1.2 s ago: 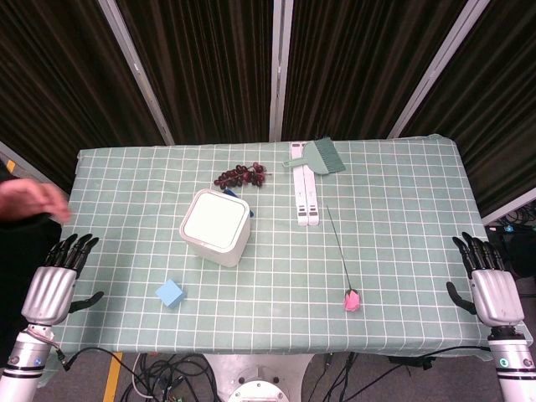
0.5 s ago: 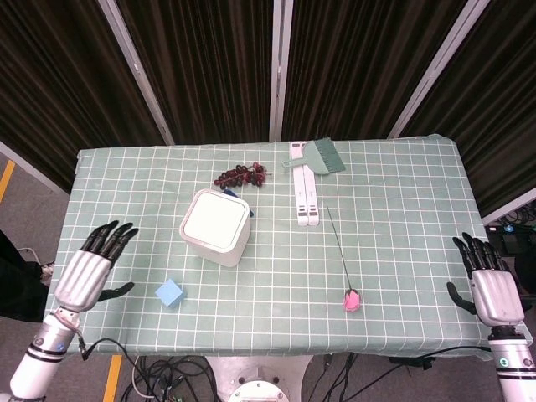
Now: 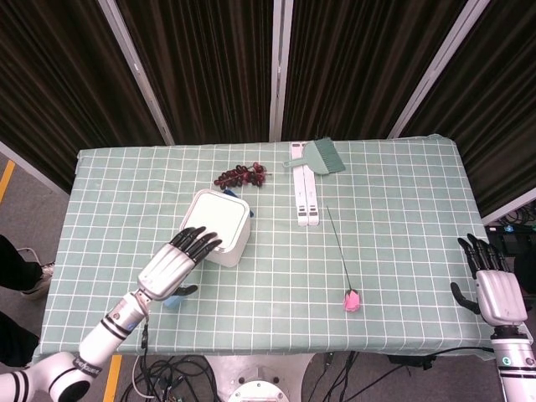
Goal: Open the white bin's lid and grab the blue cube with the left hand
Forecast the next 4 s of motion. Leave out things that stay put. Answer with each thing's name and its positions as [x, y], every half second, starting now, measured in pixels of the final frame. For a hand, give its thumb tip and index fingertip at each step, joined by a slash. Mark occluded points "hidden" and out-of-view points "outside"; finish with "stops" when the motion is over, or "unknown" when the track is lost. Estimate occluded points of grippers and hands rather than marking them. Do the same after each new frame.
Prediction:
white bin lid: [215, 219] [217, 213] [222, 192] stops
blue cube: [170, 294] [170, 294] [170, 294] [170, 294] [171, 296] [166, 293] [160, 265] [192, 229] [220, 234]
left robot hand: [197, 287]/[222, 241] [190, 284]/[212, 236] [155, 283]/[165, 228] [161, 319]/[175, 268] [171, 316]/[184, 277] [171, 305]/[177, 282] [168, 276]/[170, 254] [197, 244]/[204, 218] [185, 250]/[191, 207]

